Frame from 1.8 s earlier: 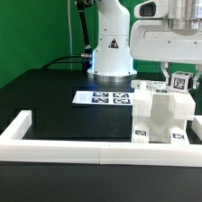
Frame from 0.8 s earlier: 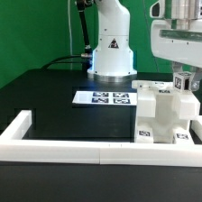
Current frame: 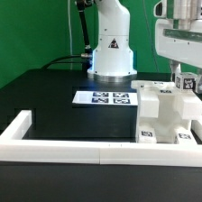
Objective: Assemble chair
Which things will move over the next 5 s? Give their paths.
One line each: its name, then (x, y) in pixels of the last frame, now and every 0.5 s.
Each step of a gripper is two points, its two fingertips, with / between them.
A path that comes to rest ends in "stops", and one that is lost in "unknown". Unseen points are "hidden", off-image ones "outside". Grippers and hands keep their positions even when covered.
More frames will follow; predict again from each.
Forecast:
gripper: (179, 83)/(198, 90) (173, 84)/outside (170, 85)/outside (169, 86)/outside (176, 86)/(196, 86) (177, 86)/(192, 87) (179, 86)/(193, 88) (182, 86)/(193, 89) (182, 85)/(195, 89) (175, 84)/outside (172, 85)/outside

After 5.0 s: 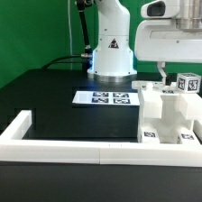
gripper: (172, 85)/outside (169, 87)/outside (179, 87)/(194, 86) (177, 86)/(192, 87) (178, 86)/(192, 88) (182, 86)/(192, 89) (179, 84)/(196, 90) (175, 83)/outside (171, 85)/outside (170, 86)/outside (176, 87)/(197, 86)

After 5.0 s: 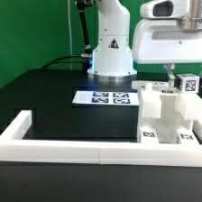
gripper: (176, 87)/(197, 86) (178, 87)/(193, 87) (179, 86)/(193, 88) (182, 86)/(193, 89) (184, 86)/(193, 89) (176, 84)/outside (171, 85)/outside (170, 87)/outside (176, 88)/(197, 87) (179, 87)/(194, 87) (180, 87)/(194, 89)

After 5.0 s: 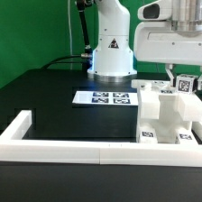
gripper: (180, 87)/(194, 89) (184, 86)/(195, 89) (182, 86)/(198, 90) (175, 85)/outside (172, 87)/outside (170, 88)/outside (177, 88)/(198, 87) (177, 88)/(192, 88) (178, 87)/(193, 89) (168, 86)/outside (168, 87)/outside

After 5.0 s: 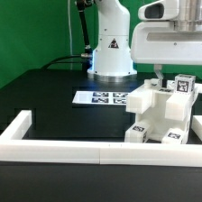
white cube nut with tags: (185, 84) (185, 84) (185, 84) (186, 85) (185, 86) (183, 86) (182, 86) (180, 86) stops
white chair assembly: (164, 111) (164, 111) (165, 112) (171, 112) (176, 112) (176, 112) (175, 111) (174, 112) stops
gripper: (168, 87)/outside (167, 89)/(200, 87) (168, 90)/(195, 86) (172, 89)/(189, 87) (174, 89)/(187, 88) (173, 88)/(187, 88) (171, 88)/(187, 88) (173, 87)/(189, 89) (165, 85)/(199, 90) (165, 74)/(200, 77) (165, 76)/(200, 79)

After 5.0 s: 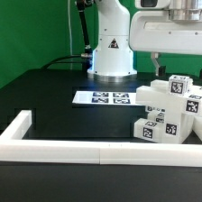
gripper: (165, 76)/(200, 79) (157, 63)/(190, 63) (154, 61)/(186, 60) (145, 73)/(174, 73) (143, 77)/(171, 78) (142, 87)/(169, 89) (140, 94)/(167, 96) (139, 94)/(166, 96) (135, 100)/(161, 103) (139, 102)/(164, 105) (146, 103)/(157, 105)

